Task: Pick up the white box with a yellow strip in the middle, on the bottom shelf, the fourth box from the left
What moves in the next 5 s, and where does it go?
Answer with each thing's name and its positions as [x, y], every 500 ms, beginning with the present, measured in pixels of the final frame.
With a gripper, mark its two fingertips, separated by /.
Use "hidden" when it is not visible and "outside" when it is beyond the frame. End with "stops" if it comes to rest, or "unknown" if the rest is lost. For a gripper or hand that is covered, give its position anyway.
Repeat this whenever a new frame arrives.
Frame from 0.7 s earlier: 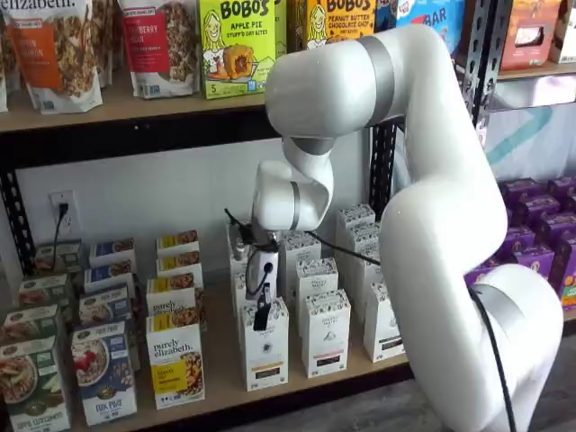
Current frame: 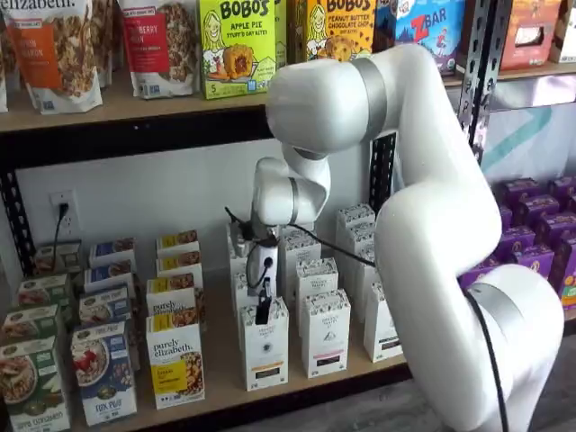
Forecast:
white box with yellow strip: [265, 345] [265, 345] [265, 345] [265, 345] [265, 345] [265, 345] [265, 345] [265, 345] [265, 350] [265, 358] [264, 366]
gripper: [262, 319]/[254, 295] [265, 318]/[258, 294] [269, 321]/[261, 298] [270, 328]/[263, 305] [270, 333]/[263, 309] [269, 335]/[262, 312] [269, 334]/[264, 316] [270, 335]/[264, 317] [270, 334]/[266, 321] [271, 339]/[267, 326] [269, 348]/[264, 334]

